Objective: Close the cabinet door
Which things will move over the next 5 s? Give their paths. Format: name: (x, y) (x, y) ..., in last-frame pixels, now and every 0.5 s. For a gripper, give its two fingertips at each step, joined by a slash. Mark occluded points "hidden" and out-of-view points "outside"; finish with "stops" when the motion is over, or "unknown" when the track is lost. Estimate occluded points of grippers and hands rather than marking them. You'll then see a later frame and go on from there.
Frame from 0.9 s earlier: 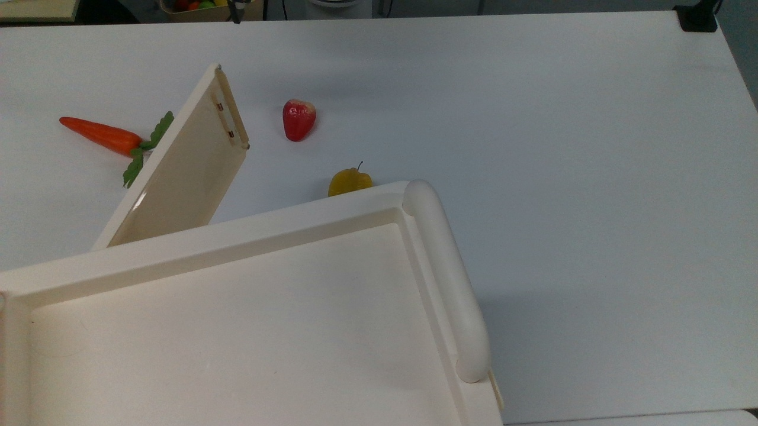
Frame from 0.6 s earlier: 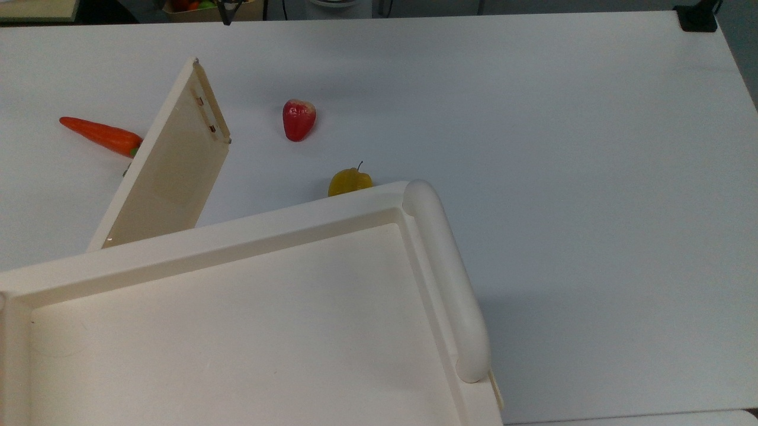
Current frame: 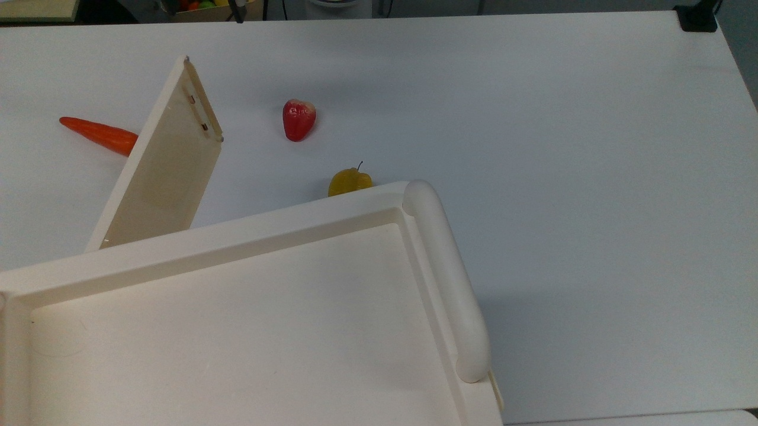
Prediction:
cream cabinet door: (159, 188) (155, 187) (153, 186) (150, 186) (149, 185) (153, 187) (202, 209) (233, 236) hidden hidden hidden
gripper: (181, 16)/(243, 22) (189, 23)/(248, 24) (198, 39)/(209, 38) (145, 76)/(146, 76) (115, 113)/(116, 113) (139, 142)/(139, 142) (194, 183)/(194, 183) (270, 226)/(271, 226) (307, 260)/(308, 259) (309, 265)/(310, 265) (310, 274)/(311, 274)

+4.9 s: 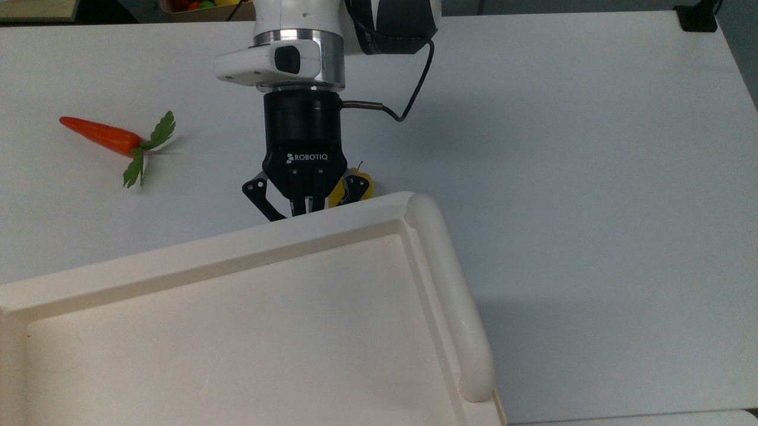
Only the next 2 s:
gripper: (310, 274)/(311, 274) (307, 244)/(309, 243) (264, 126)/(274, 124) (221, 55)/(268, 47) (186, 21)/(251, 25)

